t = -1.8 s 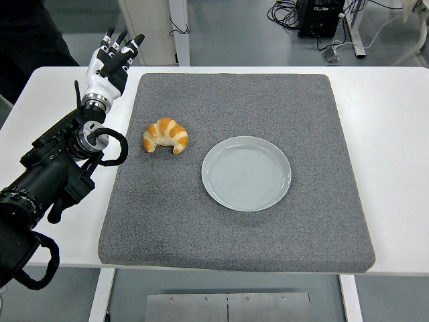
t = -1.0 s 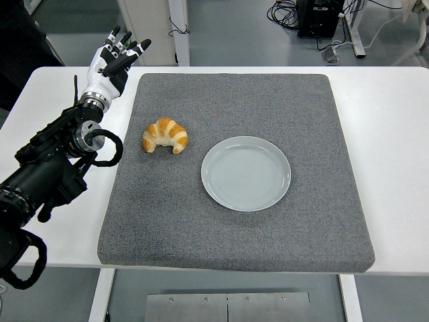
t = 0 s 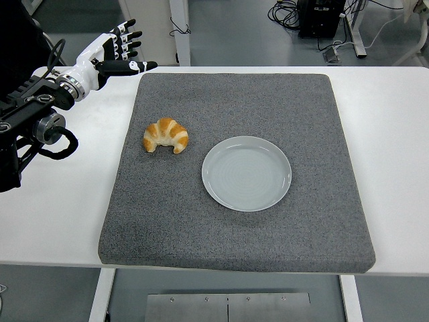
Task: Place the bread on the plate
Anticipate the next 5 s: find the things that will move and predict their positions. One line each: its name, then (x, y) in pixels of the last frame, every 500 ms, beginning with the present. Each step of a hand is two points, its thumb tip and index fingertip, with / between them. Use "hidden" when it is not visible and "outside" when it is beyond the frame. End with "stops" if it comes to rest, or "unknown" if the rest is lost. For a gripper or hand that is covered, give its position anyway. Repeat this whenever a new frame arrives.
golden croissant: (166, 135) (166, 135) (166, 135) (166, 135) (166, 135) (166, 135) (166, 135) (166, 125) (164, 93) (169, 51) (215, 48)
black and white robot hand: (156, 64)/(134, 21) (174, 111)/(173, 55) (163, 125)/(173, 68) (158, 137)/(176, 81) (161, 143)/(178, 89) (166, 147)/(183, 95) (169, 148)/(184, 111) (169, 136)/(183, 112) (168, 105)/(181, 81) (175, 62)/(185, 35) (220, 61)/(232, 30)

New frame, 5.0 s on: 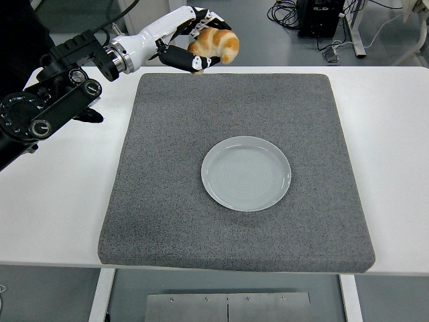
golden croissant: (214, 47) (241, 69) (250, 109) (250, 137) (248, 154) (247, 159) (248, 168) (246, 169) stops
black and white robot hand: (219, 60)/(231, 29) (245, 82)/(262, 52) (253, 122)/(272, 98) (252, 149)/(273, 127) (249, 165)/(271, 144) (248, 170)/(270, 149) (249, 178)/(271, 157) (248, 179)/(270, 159) (249, 181)/(271, 160) (248, 184)/(274, 157) (246, 187)/(277, 150)

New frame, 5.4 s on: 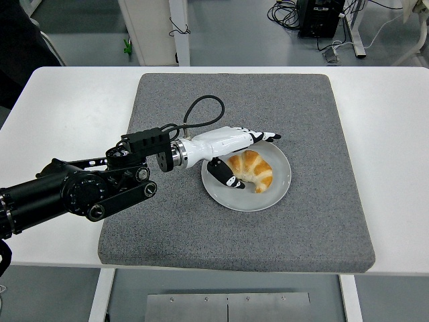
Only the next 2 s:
black and white robot hand: (244, 187)/(280, 137) (253, 168)/(282, 109) (249, 126)/(260, 63) (221, 67)/(205, 13) (188, 37)/(158, 6)

